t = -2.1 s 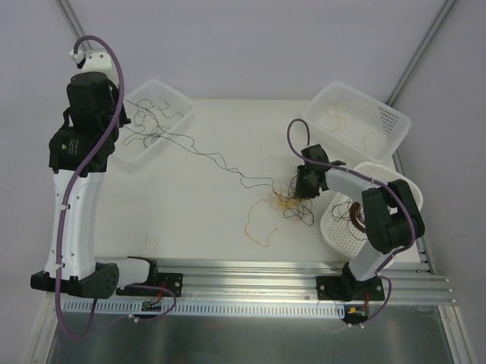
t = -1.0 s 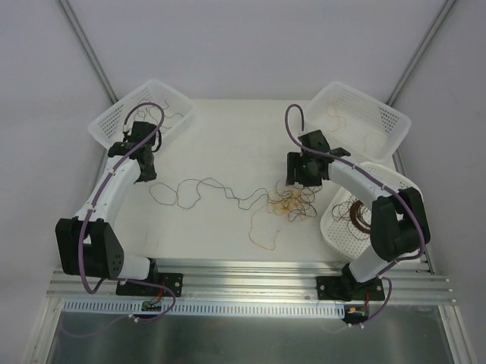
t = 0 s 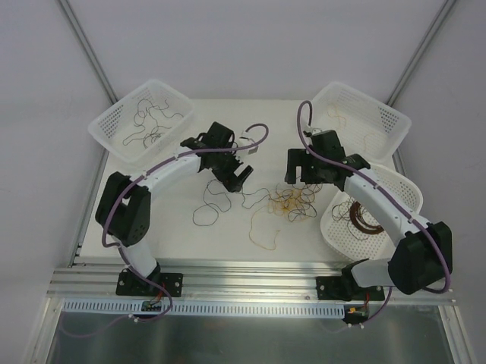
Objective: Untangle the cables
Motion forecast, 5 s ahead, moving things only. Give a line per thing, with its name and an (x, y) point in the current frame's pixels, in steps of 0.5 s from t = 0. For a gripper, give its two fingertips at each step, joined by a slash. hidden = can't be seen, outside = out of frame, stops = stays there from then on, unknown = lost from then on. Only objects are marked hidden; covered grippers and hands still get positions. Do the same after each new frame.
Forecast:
long black cable: (229, 201) (230, 200) (230, 200) (233, 200) (237, 199) (226, 189) (179, 156) (139, 119) (150, 79) (143, 62) (141, 102)
robot's left gripper: (227, 172)/(241, 190) (247, 184)/(253, 203) (252, 190)/(257, 207) (255, 198)/(257, 206) (253, 207)/(253, 208) (245, 191)/(245, 192) (188, 141)/(189, 141) (140, 105)/(141, 105) (147, 67)/(148, 67) (142, 51)/(143, 51) (143, 114)/(144, 114)
robot's right gripper: (287, 179)/(310, 179) (290, 183)/(314, 183) (292, 186)/(317, 186) (290, 191)/(313, 192) (280, 190)/(301, 194) (277, 198)/(291, 201) (295, 200)/(299, 201) (300, 201)/(308, 203) (289, 176)/(311, 179) (290, 179)/(312, 179) (291, 182)/(313, 181)

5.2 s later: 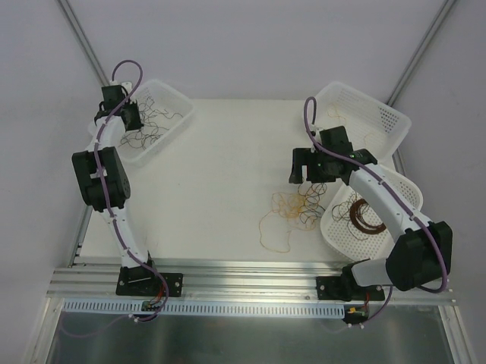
shorter black cable: (308, 212) (308, 212) (308, 212) (308, 213) (284, 207) (262, 202) (254, 200) (254, 200) (255, 193) (256, 173) (274, 159)
dark brown cable: (312, 195) (312, 195) (312, 195) (312, 197) (296, 193) (278, 190) (272, 190) stops
long orange cable: (282, 217) (282, 217) (282, 217) (283, 218) (265, 212) (242, 205) (232, 202) (232, 202) (233, 200) (237, 195) (242, 196)
short orange cable: (297, 208) (297, 208) (297, 208) (297, 209) (277, 203) (254, 196) (245, 193) (245, 193) (246, 191) (250, 183) (251, 186)
robot's left gripper: (140, 125)/(141, 125) (140, 140)/(142, 140) (127, 123)/(144, 120) (146, 125)/(169, 117) (171, 165)/(194, 162) (182, 174)/(204, 172) (212, 182)/(230, 183) (219, 188)/(231, 187) (225, 192)/(226, 192) (226, 190)/(227, 190) (221, 189)/(222, 188)
robot's right gripper: (291, 181)/(313, 180) (290, 180)/(312, 179) (291, 181)/(313, 181) (289, 195)/(310, 195) (250, 204)/(269, 200) (241, 190)/(259, 184) (260, 200)/(269, 197) (244, 203)/(251, 200) (246, 200)/(246, 200) (272, 151)/(272, 151) (325, 120)/(325, 120)

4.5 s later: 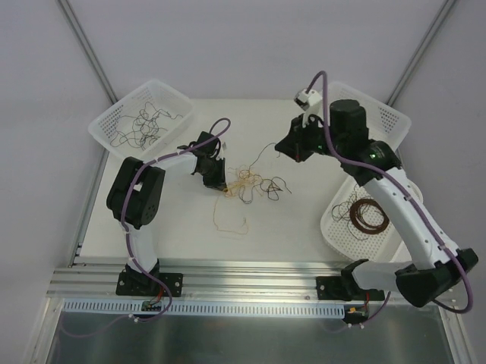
shorter black cable: (256, 171) (275, 158) (300, 142) (300, 161) (291, 201) (291, 203) (289, 205) (287, 206) (286, 206) (284, 205) (310, 144)
dark brown cable: (273, 187) (273, 187) (260, 188) (262, 189) (259, 187) (262, 188) (262, 188) (262, 188) (262, 188) (261, 187) (256, 185)
long orange cable: (237, 195) (242, 196) (238, 195) (248, 205) (248, 217) (248, 218) (249, 219) (249, 220) (249, 220) (248, 220) (229, 205)
short orange cable: (250, 183) (251, 186) (242, 183) (257, 195) (261, 207) (262, 209) (263, 210) (264, 211) (263, 211) (261, 210) (238, 194)
robot's left gripper: (226, 190)/(226, 190) (220, 188)/(220, 188) (202, 185)/(203, 185) (194, 184)/(210, 181) (217, 180)/(235, 183) (249, 195)/(263, 204) (258, 209)/(262, 211) (257, 209)/(258, 210) (256, 210)/(257, 211) (252, 210)/(253, 210) (210, 202)/(211, 202)
robot's right gripper: (276, 147)/(276, 147) (328, 119)/(328, 119) (378, 99)/(378, 99) (316, 110)/(316, 110) (280, 169)/(295, 170) (283, 193)/(298, 192) (285, 214)/(296, 213) (281, 216)/(290, 215) (280, 200)/(288, 201) (281, 197)/(281, 197) (323, 122)/(323, 122)

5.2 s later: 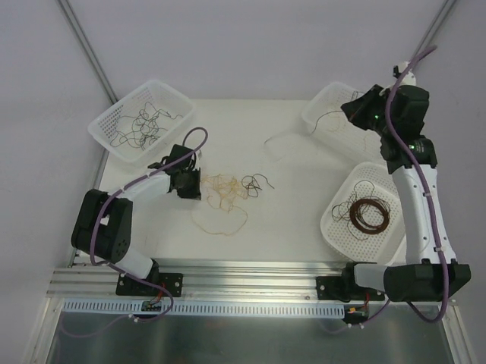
shorter black cable: (320, 121) (311, 118) (275, 141) (269, 154) (260, 159) (254, 152) (219, 111) (169, 91) (148, 120) stops
dark brown cable: (254, 184) (233, 189) stops
long orange cable: (221, 199) (204, 195) stops
short orange cable: (229, 188) (212, 190) stops
robot's left gripper: (199, 197)/(200, 197) (186, 189)/(195, 188) (205, 153)/(226, 157) (238, 146)/(254, 162) (251, 154)/(251, 155) (249, 151)/(250, 151) (207, 101)/(208, 102) (160, 83)/(161, 82) (127, 131)/(144, 119) (133, 136)/(155, 124) (193, 182)/(215, 179)
robot's right gripper: (343, 106)/(343, 106) (332, 106)/(332, 106) (292, 125)/(292, 125) (267, 137)/(267, 137) (259, 144)/(259, 144) (258, 148)/(272, 147) (280, 165)/(301, 157) (285, 177)/(308, 169) (283, 178)/(305, 171) (264, 180)/(286, 175) (243, 184)/(256, 180)

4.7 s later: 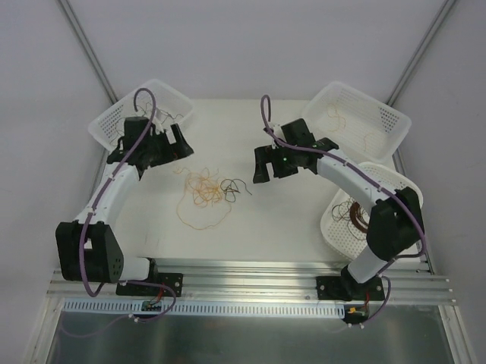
dark brown cable: (233, 189) (233, 189) (234, 188) (244, 169) (273, 148) (300, 137) (306, 143) (286, 154) (330, 161) (355, 198) (352, 223)
long orange cable: (202, 195) (202, 195) (202, 195) (210, 197) (227, 193) (234, 189) (222, 194) stops
short orange cable: (210, 190) (210, 190) (210, 190) (223, 184) (254, 170) (286, 162) (320, 170) (312, 189) (310, 193) stops
robot's left gripper: (169, 157)/(191, 150) (203, 194)/(224, 192) (206, 203)/(226, 201) (211, 202)/(223, 201) (216, 202)/(220, 201) (203, 199)/(204, 199) (194, 190)/(201, 188) (212, 174)/(232, 178) (204, 175)/(227, 178) (198, 178)/(222, 179) (197, 179)/(221, 181)
robot's right gripper: (255, 181)/(274, 176) (235, 184)/(242, 182) (226, 189)/(229, 189) (239, 171)/(239, 171) (285, 131)/(285, 131) (303, 128)/(303, 128) (300, 139)/(300, 139) (275, 151)/(275, 151) (316, 150)/(316, 150) (364, 188)/(364, 188) (336, 190)/(362, 198)

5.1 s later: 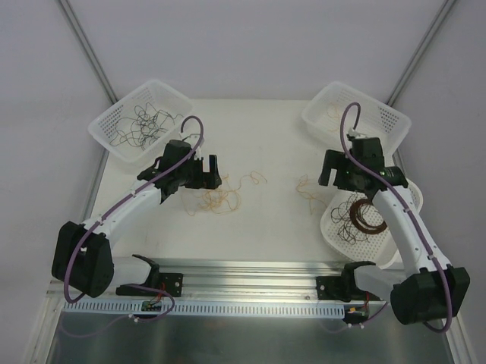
long orange cable: (222, 194) (222, 194) (222, 194) (222, 194) (222, 194) (222, 194) (222, 194) (222, 194) (221, 194) (219, 194) (212, 192)
short orange cable: (310, 193) (310, 193) (311, 194) (328, 170) (344, 146) (363, 122) (362, 133) hidden (362, 133) stops
robot's left gripper: (196, 179)/(221, 181) (193, 187)/(217, 189) (191, 189)/(216, 191) (191, 191)/(216, 192) (191, 191)/(216, 192) (190, 191)/(214, 192) (189, 193)/(214, 194) (190, 196)/(215, 196) (203, 188)/(223, 186) (220, 186)/(221, 186) (213, 172)/(214, 172)
robot's right gripper: (321, 181)/(347, 185) (294, 182)/(317, 182) (290, 196)/(309, 195) (294, 199)/(294, 199) (308, 139)/(308, 139) (368, 99)/(368, 99) (363, 100)/(380, 108) (292, 124)/(310, 123) (250, 184)/(266, 183) (229, 187)/(244, 188) (236, 197)/(237, 197)

